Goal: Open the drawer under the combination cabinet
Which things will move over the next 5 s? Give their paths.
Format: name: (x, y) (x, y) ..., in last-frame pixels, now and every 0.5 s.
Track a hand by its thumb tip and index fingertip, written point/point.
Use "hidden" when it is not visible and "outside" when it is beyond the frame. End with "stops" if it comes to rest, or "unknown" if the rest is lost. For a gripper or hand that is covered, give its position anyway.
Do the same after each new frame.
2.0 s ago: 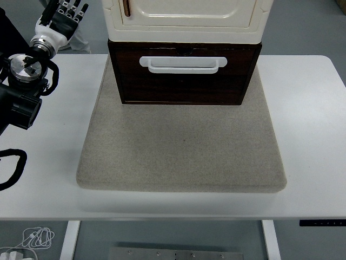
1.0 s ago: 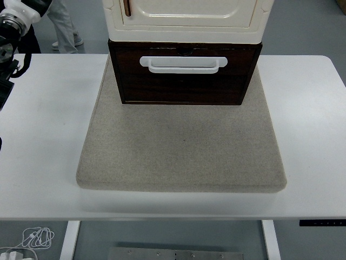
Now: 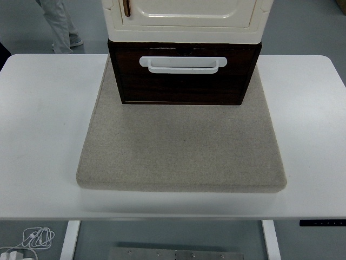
black and white robot hand: outside outside outside (180, 70)/(216, 22) (164, 78)/(198, 43) (153, 87)/(185, 56) (163, 86)/(193, 55) (169, 94)/(196, 63) (170, 97)/(198, 68) (171, 99)/(199, 69) (171, 100)/(199, 70)

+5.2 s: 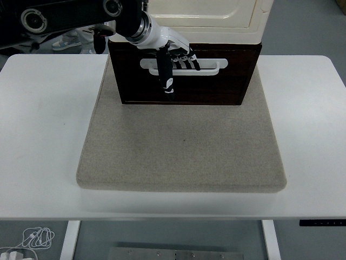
dark wooden drawer with white handle: (184, 64) (184, 64) (184, 64) (184, 66) (185, 68) (185, 70) (185, 72) (185, 75) (185, 76) stops
black and white robot hand: (171, 100)/(199, 70) (169, 94)/(195, 64) (168, 97)/(196, 68) (169, 101)/(197, 72) (171, 106)/(200, 77) (171, 111)/(202, 82) (168, 116)/(201, 87) (165, 121)/(201, 93) (162, 124)/(201, 98) stops

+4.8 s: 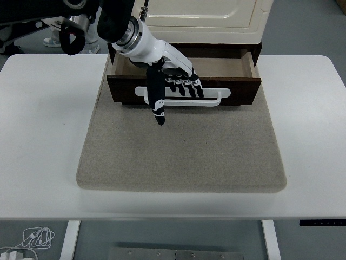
black and white robot hand: (161, 124)/(202, 97) (160, 126)/(199, 99) (159, 128)/(200, 101) (163, 129)/(203, 102) (170, 117)/(210, 87) (169, 107)/(206, 76) (166, 108)/(203, 78) (174, 91)/(211, 62) (195, 25)/(230, 0) outside outside

